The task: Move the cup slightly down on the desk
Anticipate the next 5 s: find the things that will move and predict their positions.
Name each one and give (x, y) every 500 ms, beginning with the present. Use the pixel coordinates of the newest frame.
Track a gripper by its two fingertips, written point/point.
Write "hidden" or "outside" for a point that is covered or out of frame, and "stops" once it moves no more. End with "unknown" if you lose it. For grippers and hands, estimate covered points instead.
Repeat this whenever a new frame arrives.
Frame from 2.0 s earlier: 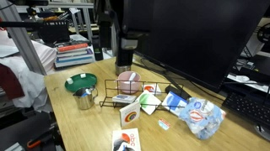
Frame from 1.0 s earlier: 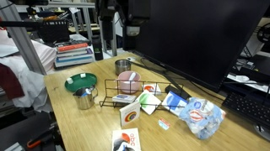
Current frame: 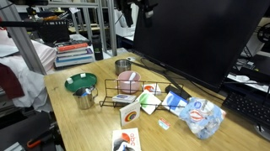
gripper: (150, 27)/(132, 25) (148, 27)/(130, 25) (129, 36)/(115, 34) (125, 43)/(113, 40) (126, 43)/(114, 40) (123, 45)/(112, 42) (117, 53)/(111, 48) (119, 58)/(116, 52) (120, 58)/(116, 52) (120, 65)/(118, 58) (121, 69)/(121, 62)

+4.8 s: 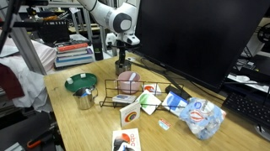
stainless steel cup: (123, 68) (123, 68) (123, 68) (123, 68) (123, 68) (121, 66) (115, 66) (109, 70) (109, 74) (108, 77) (108, 79)
gripper: (121, 68)/(120, 61) (122, 72)/(122, 65) (122, 74)/(123, 68) (122, 74)/(122, 70) (122, 72)/(122, 72) (121, 72)/(121, 71) (117, 68)/(117, 68) (112, 75)/(112, 74) (113, 78)/(112, 78) (113, 82)/(112, 80) (115, 82)/(110, 77)

